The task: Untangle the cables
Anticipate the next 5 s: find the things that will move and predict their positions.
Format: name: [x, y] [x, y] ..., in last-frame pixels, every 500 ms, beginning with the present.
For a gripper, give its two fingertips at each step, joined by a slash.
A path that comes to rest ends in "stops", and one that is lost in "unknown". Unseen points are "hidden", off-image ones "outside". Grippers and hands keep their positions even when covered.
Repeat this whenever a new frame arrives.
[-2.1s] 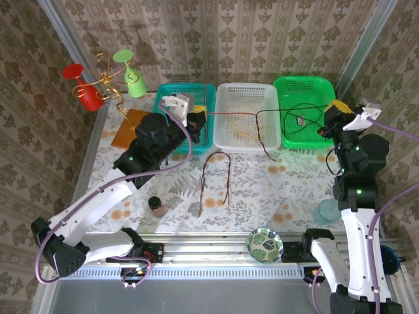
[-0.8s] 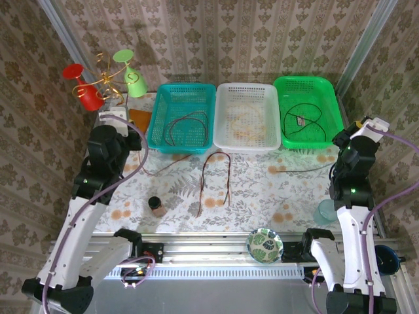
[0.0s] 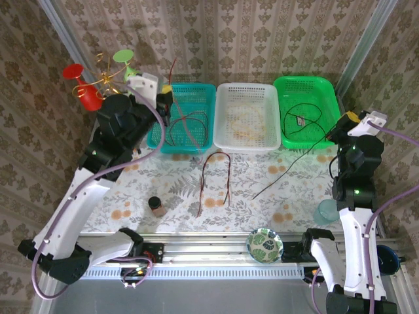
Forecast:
red cable: [183, 116] [185, 80] [189, 80] [187, 126] stops
black cable: [305, 154] [305, 153] [305, 153] [305, 153] [314, 137] [324, 120] [335, 103] [333, 92] [332, 80] [332, 65] [321, 73]
robot's left gripper: [169, 88]/[169, 88] [171, 30]/[171, 30] [172, 21]/[172, 21] [182, 114]/[182, 114] [186, 135]/[186, 135] [176, 114]/[192, 122] [183, 121]/[200, 131] [195, 138]/[213, 148] [195, 143]/[213, 154] [198, 145]/[216, 156] [200, 147]/[218, 158]
robot's right gripper: [349, 113]/[350, 113] [346, 114]/[346, 114] [345, 114]/[346, 114] [344, 114]/[344, 114] [344, 113]/[345, 114] [353, 99]/[354, 100] [371, 52]/[372, 52] outside [355, 6]/[355, 6] outside [359, 15]/[360, 15]

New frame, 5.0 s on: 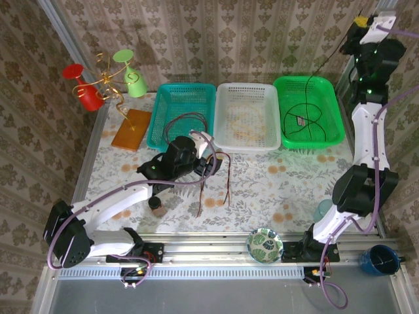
black cable: [321, 73] [304, 113] [304, 123] stops
robot's left gripper: [200, 147]/[218, 158] [200, 148]/[218, 159] [203, 149]/[221, 161] [204, 150]/[222, 161] [203, 149]/[221, 161] [200, 150]/[219, 161] [193, 153]/[212, 164] [182, 150]/[202, 157] [172, 150]/[193, 156] [170, 152]/[191, 157] [170, 154]/[191, 159]
robot's right gripper: [357, 18]/[358, 18] [324, 83]/[325, 83] [324, 101]/[324, 101] [311, 126]/[312, 126] [306, 123]/[317, 127] [313, 109]/[329, 115] [282, 132]/[299, 134] [248, 183]/[257, 184] [232, 197]/[240, 198] [227, 197]/[233, 197] [228, 200]/[232, 200]

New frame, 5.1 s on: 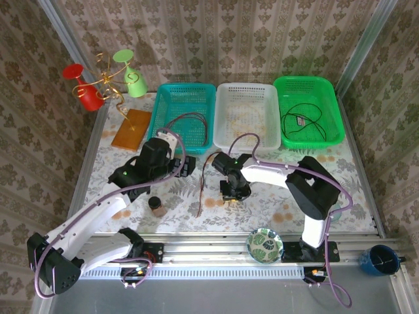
robot's left gripper: [170, 154]/[191, 159] [171, 154]/[192, 158] [183, 154]/[200, 162] [205, 163]/[215, 175] [208, 155]/[217, 164] [215, 153]/[222, 160] [221, 155]/[226, 160] [223, 152]/[229, 159] [226, 154]/[228, 157] [227, 156]/[227, 156] [224, 156]/[224, 157]
robot's right gripper: [228, 200]/[232, 200] [230, 200]/[230, 200] [227, 189]/[228, 189] [226, 176]/[227, 177] [227, 159]/[227, 159] [227, 153]/[227, 153] stops

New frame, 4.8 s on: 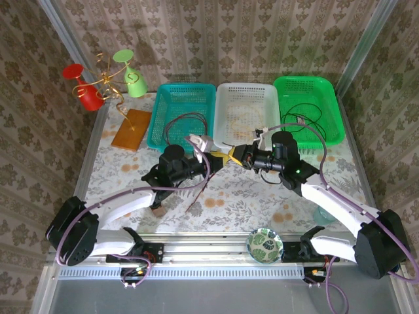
red cable: [209, 175] [212, 172] [214, 171] [214, 171] [219, 168] [219, 165] [214, 159] [202, 148] [201, 143] [198, 144] [189, 145]
black cable: [209, 174] [212, 172] [214, 171] [214, 171] [220, 164] [223, 161] [228, 156] [229, 145] [251, 140] [258, 142] [270, 143]
robot's left gripper: [226, 156]/[226, 156] [223, 157]/[223, 157] [223, 156]/[223, 156] [223, 154]/[223, 154] [223, 154]/[223, 154] [221, 155]/[221, 155] [208, 150]/[208, 150] [187, 147]/[187, 147] [163, 144]/[163, 144] [148, 146]/[149, 146] [140, 150]/[140, 150]
robot's right gripper: [229, 153]/[229, 154] [234, 153]/[236, 156] [235, 147]/[245, 144] [220, 149]/[230, 142] [224, 139]/[229, 136] [233, 135]/[233, 135] [251, 134]/[252, 134] [270, 132]/[270, 132] [287, 130]/[287, 130] [303, 129]/[304, 129] [315, 130]/[316, 131]

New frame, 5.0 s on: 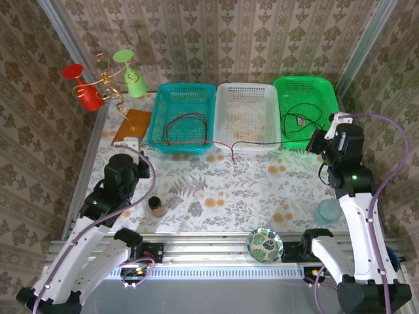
red cable: [189, 145] [186, 150] [182, 154] [188, 147] [188, 121] [192, 86] [189, 71] [182, 88] [184, 120] [184, 129] [182, 129]
black cable: [270, 143] [272, 149] [303, 164] [301, 170] [297, 170] stops
robot's left gripper: [138, 151]/[138, 151] [125, 154]/[125, 154] [121, 158]/[121, 158] [140, 146]/[140, 146] [158, 98]/[158, 98] [162, 51]/[162, 51] [146, 9]/[146, 9] [138, 20]/[138, 20] [170, 119]/[170, 119] [177, 133]/[177, 134] [172, 130]/[184, 135]
robot's right gripper: [318, 131]/[318, 131] [335, 136]/[336, 136] [347, 142]/[348, 142] [336, 140]/[336, 140] [331, 140]/[331, 141] [328, 140]/[329, 140] [327, 140]/[327, 140] [326, 140]/[326, 140] stops

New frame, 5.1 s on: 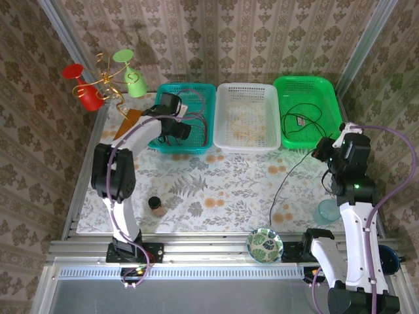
black cable: [295, 171] [313, 135] [320, 97] [317, 84] [304, 112] [303, 122] stops
robot's left gripper: [170, 127]/[185, 132] [171, 111]/[189, 118] [193, 128]/[210, 136] [209, 128]/[226, 138] [222, 127]/[238, 138] [225, 126]/[241, 138] [225, 129]/[241, 141] [228, 128]/[245, 141] [199, 126]/[220, 138] [129, 143]/[155, 144] [122, 157]/[146, 156]
robot's right gripper: [324, 139]/[324, 139] [336, 114]/[336, 114] [352, 54]/[352, 54] [349, 27]/[349, 27] [315, 96]/[316, 96] [309, 122]/[310, 122] [304, 125]/[312, 129] [308, 117]/[328, 128] [305, 136]/[328, 146] [291, 148]/[314, 152] [286, 145]/[309, 148]

